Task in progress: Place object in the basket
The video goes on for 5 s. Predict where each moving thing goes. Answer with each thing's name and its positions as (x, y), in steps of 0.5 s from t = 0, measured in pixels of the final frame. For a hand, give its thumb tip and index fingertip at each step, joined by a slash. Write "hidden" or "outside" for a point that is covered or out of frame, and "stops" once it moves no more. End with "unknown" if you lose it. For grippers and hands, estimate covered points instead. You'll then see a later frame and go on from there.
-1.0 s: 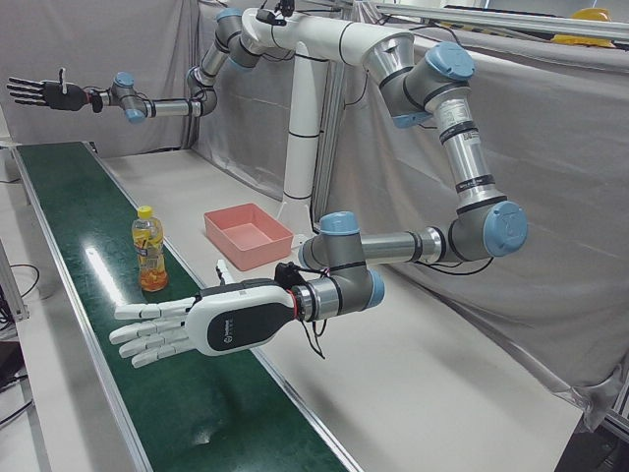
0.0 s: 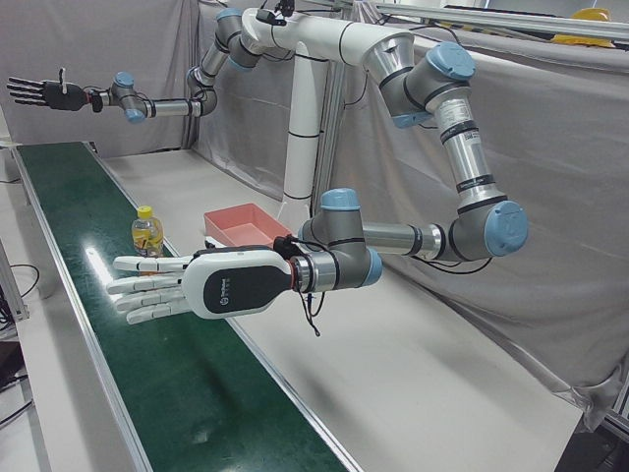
orange drink bottle with yellow cap: (149, 251) (149, 251) (149, 251) (149, 251) (149, 251) (149, 251) (155, 243) (171, 223) (187, 203) (206, 195) (229, 201)
right robot hand: (208, 238)/(114, 263) (202, 237)/(109, 262) (196, 237)/(103, 261) (189, 235)/(98, 259) (182, 227)/(93, 247) (166, 216)/(100, 229) (157, 203)/(119, 209) (171, 187)/(142, 191) (185, 170)/(164, 173) (203, 165)/(187, 167) (226, 173)/(211, 176)

